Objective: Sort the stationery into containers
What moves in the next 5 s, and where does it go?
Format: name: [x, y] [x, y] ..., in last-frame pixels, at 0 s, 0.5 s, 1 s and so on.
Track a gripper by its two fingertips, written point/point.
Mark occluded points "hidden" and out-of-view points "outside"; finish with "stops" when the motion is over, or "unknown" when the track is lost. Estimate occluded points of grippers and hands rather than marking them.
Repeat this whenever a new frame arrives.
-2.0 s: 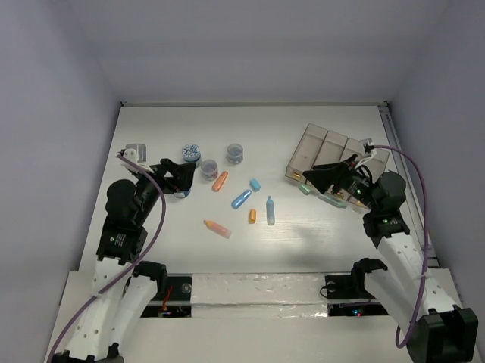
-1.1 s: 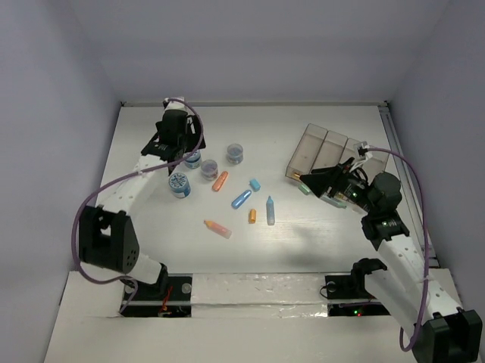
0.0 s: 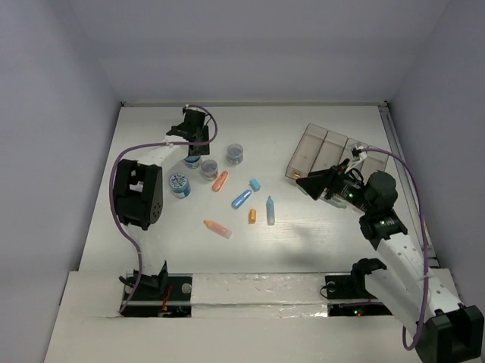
blue jar with patterned lid: [192, 157] [191, 155] hidden [296, 123] [311, 132] [310, 138] [310, 142] stops
left gripper: [183, 153]/[206, 154] [182, 152]/[202, 154] [242, 111]/[262, 116] [286, 123]/[304, 129] [301, 132]/[318, 138] [301, 138]/[318, 143] [299, 140]/[320, 147] [296, 141]/[324, 151] [278, 125]/[317, 137] [187, 173]/[223, 173] [162, 191]/[195, 183]
right gripper: [296, 180]/[309, 173] [297, 179]/[310, 172] [304, 175]/[319, 172] [331, 163]/[346, 191] [332, 163]/[347, 191] [330, 163]/[345, 191] [329, 164]/[345, 192] [328, 164]/[344, 192] [327, 164]/[343, 193] [319, 167]/[337, 191] [313, 168]/[333, 191]

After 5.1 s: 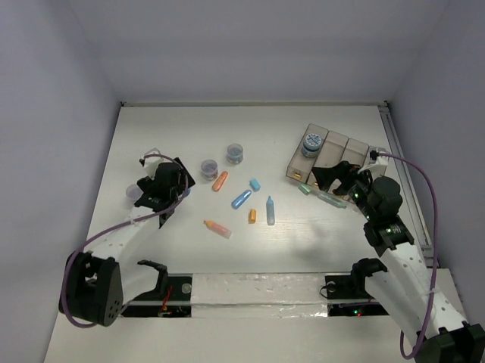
blue jar with patterned lid: [180, 185] hidden hidden hidden hidden [302, 160] [302, 163] stops
left gripper: [161, 193]/[193, 184] [167, 191]/[198, 184] [184, 182]/[205, 178] [231, 166]/[252, 166] [286, 157]/[307, 162] [292, 158]/[312, 164] [286, 156]/[314, 164] [221, 163]/[258, 163] [126, 193]/[164, 176] [118, 197]/[152, 179] [122, 198]/[153, 180]
right gripper: [311, 169]/[333, 191] [311, 169]/[333, 191] [309, 170]/[331, 191] [312, 169]/[333, 192] [321, 167]/[341, 195] [320, 167]/[340, 195] [320, 167]/[339, 195] [316, 169]/[337, 195] [311, 172]/[332, 194] [307, 174]/[330, 195] [305, 175]/[329, 196]

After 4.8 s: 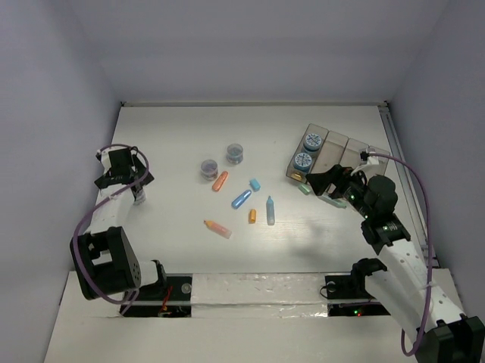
clear jar of paper clips: [136, 194] [136, 194] [135, 194] hidden hidden hidden hidden hidden [324, 159] stops
left gripper: [121, 197]/[152, 179] [124, 198]/[154, 181] [127, 197]/[148, 185] [166, 153]/[186, 145] [259, 131]/[279, 132] [310, 142]/[327, 146] [315, 151]/[332, 155] [317, 157]/[335, 162] [318, 159]/[336, 164] [317, 159]/[336, 165] [314, 158]/[337, 166]
right gripper: [305, 175]/[330, 196] [305, 175]/[329, 196] [305, 175]/[330, 196] [308, 174]/[330, 195] [332, 168]/[352, 199] [351, 168]/[368, 204] stops

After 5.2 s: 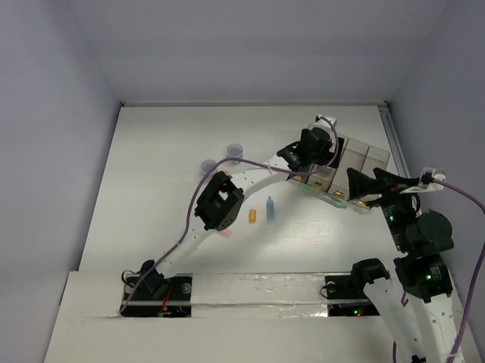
clear jar of paper clips: [235, 154] [235, 154] [235, 154] [235, 154] [235, 154] [235, 154] [236, 154] [258, 146] [300, 143] [333, 140] [334, 137]
left gripper: [311, 158]/[337, 167] [255, 135]/[279, 138] [205, 145]/[228, 143] [168, 184]/[192, 180] [169, 186]/[192, 182] [171, 186]/[195, 181] stops
right gripper: [347, 169]/[365, 203] [319, 166]/[344, 192] [280, 163]/[305, 177] [236, 160]/[255, 163] [229, 161]/[245, 158] [228, 159]/[244, 156] [228, 156]/[245, 153] [249, 149]/[266, 148] [291, 144]/[308, 146] [324, 138]/[342, 144] [325, 134]/[342, 140]

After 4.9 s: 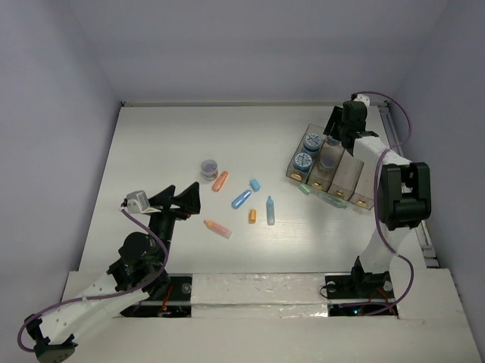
clear jar of paper clips: [333, 136] [335, 140] [334, 147] hidden [334, 147] [334, 147] [334, 147] [334, 147] hidden hidden hidden
clear jar of paper clips: [209, 169] [209, 169] [209, 169] [209, 169] [209, 169] [209, 169] [209, 169] hidden [323, 165] [323, 168] [324, 169]
right gripper: [324, 134]/[342, 140] [326, 137]/[343, 142] [311, 136]/[333, 142] [263, 144]/[278, 140] [214, 180]/[208, 158] [207, 179]/[211, 160] [229, 161]/[236, 144] [274, 149]/[285, 137] [313, 169]/[332, 171] [314, 171]/[333, 174] [315, 172]/[333, 175]

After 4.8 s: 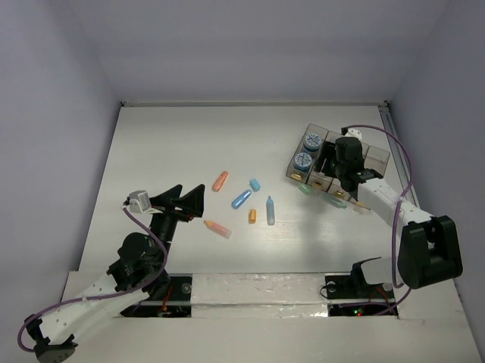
orange correction tape: [220, 181] [220, 181] [220, 181] [220, 181] [220, 181] [220, 181] [220, 181] [253, 152] [317, 158] [343, 173] [343, 180]
left gripper: [181, 185]/[203, 184] [180, 185]/[203, 184] [180, 185]/[203, 184] [182, 185]/[204, 184] [182, 185]/[205, 184] [181, 185]/[203, 184] [174, 185]/[195, 183] [181, 185]/[204, 184] [196, 186]/[221, 187] [202, 187]/[227, 189] [202, 187]/[227, 189]
right gripper: [315, 170]/[333, 174] [314, 174]/[331, 178] [312, 173]/[333, 178] [274, 181]/[293, 183] [228, 192]/[243, 188] [212, 189]/[227, 185] [214, 186]/[224, 183] [249, 152]/[256, 158] [312, 160]/[320, 165] [338, 175]/[347, 178] [330, 176]/[348, 183]

